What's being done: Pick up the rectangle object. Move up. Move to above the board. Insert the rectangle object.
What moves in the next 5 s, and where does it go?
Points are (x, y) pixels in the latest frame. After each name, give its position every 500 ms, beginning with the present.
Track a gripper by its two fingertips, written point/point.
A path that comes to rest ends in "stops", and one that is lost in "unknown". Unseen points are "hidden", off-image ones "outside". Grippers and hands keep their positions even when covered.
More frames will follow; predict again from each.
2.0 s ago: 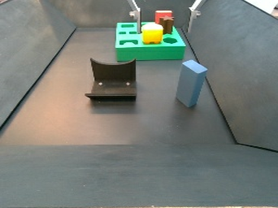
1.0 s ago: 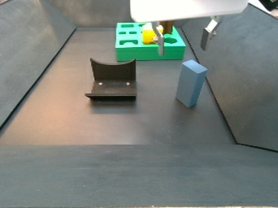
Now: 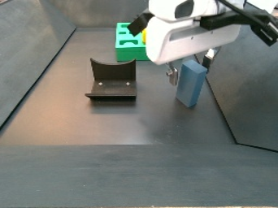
blue rectangular block: (191, 83) (193, 83) (191, 83) (194, 76) (196, 62) (195, 41) (194, 17) (193, 4) hidden hidden hidden
gripper: (175, 82)/(202, 72) (185, 81)/(197, 76) (184, 81)/(196, 77) (185, 77)/(198, 73) (188, 60)/(201, 56) (185, 35)/(200, 31) (184, 3)/outside outside outside outside outside

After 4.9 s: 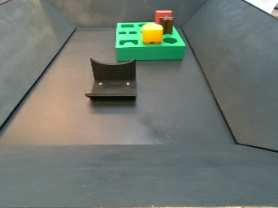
blue rectangular block: hidden hidden hidden hidden hidden hidden (151, 1) (145, 2) (137, 4) (132, 7) (129, 10)
gripper: outside outside outside outside outside outside outside outside outside outside/(130, 3) (129, 3)/(129, 6)

